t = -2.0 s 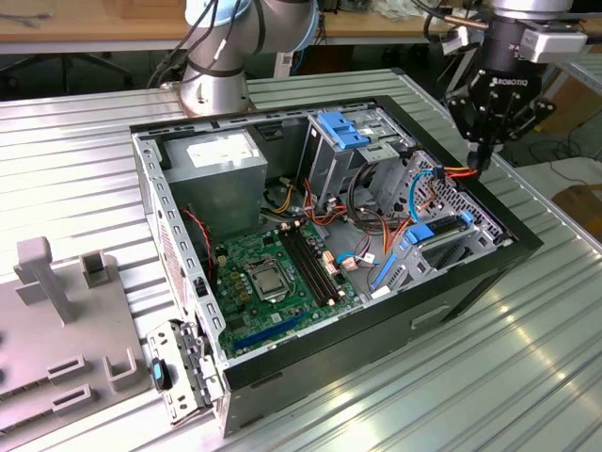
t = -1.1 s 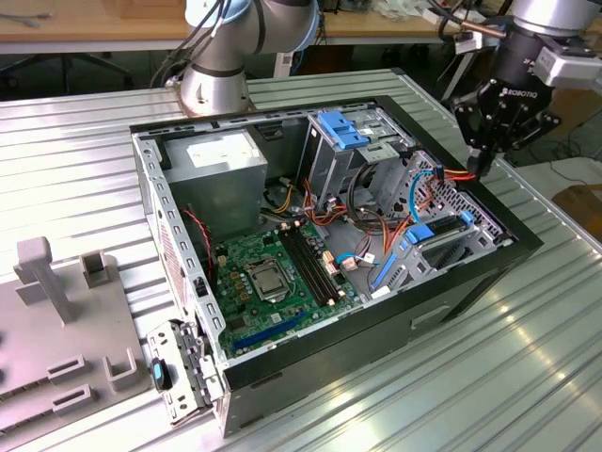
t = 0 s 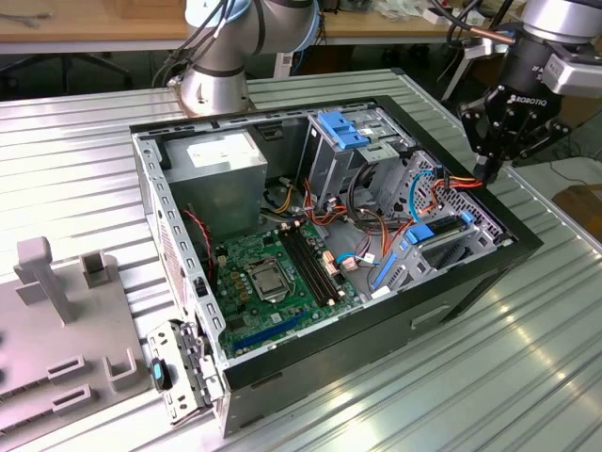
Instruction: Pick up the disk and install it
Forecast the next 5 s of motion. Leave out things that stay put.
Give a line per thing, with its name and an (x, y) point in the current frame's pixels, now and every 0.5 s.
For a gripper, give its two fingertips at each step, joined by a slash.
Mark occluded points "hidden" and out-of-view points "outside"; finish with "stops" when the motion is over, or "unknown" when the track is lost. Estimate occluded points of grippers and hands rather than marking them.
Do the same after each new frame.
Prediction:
gripper: (483, 176)/(488, 176) (481, 177)/(487, 178) (480, 178)/(485, 179) (478, 178)/(484, 180) (476, 179)/(482, 181) (474, 180)/(479, 182) (470, 181)/(475, 184) (472, 181)/(477, 184) (469, 184)/(474, 186) stops

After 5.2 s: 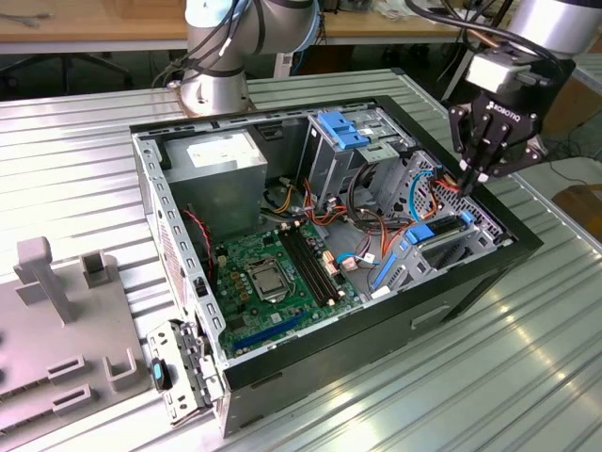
red and orange power cable: (443, 186) (442, 188) (440, 189) (440, 193) (439, 196) (438, 198) (438, 199) (437, 201) stops
gripper: (467, 187)/(472, 189) (465, 188)/(469, 191) (461, 190)/(465, 193) (463, 195)/(467, 198) (460, 198)/(465, 201) (459, 199)/(463, 202) (459, 203)/(463, 207) (457, 205)/(461, 208) stops

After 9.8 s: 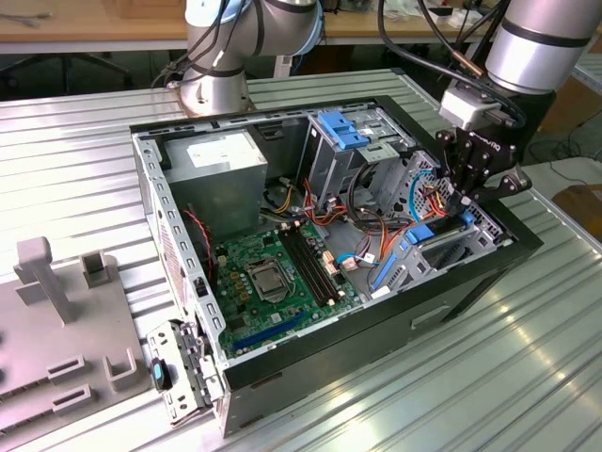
gripper: (457, 208)/(457, 209) (457, 208)/(457, 209) (461, 203)/(461, 203) (467, 194)/(468, 195) (470, 190)/(471, 190) (470, 190)/(470, 191) (476, 182)/(477, 183) (474, 177)/(475, 178) (470, 175)/(470, 176) (461, 175)/(461, 176) (457, 170)/(458, 170)

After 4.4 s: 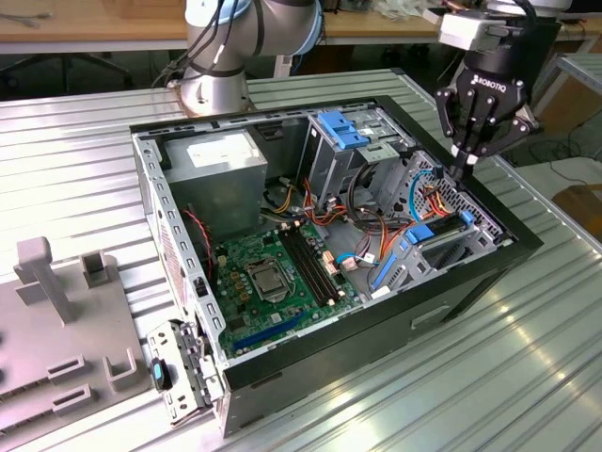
gripper: (464, 175)/(464, 175) (459, 172)/(459, 172) (450, 164)/(451, 165) (443, 160)/(444, 160) (442, 159)/(443, 159) (443, 159)/(443, 160) (441, 158)/(446, 161) (439, 159)/(451, 165) (438, 161)/(450, 167) stops

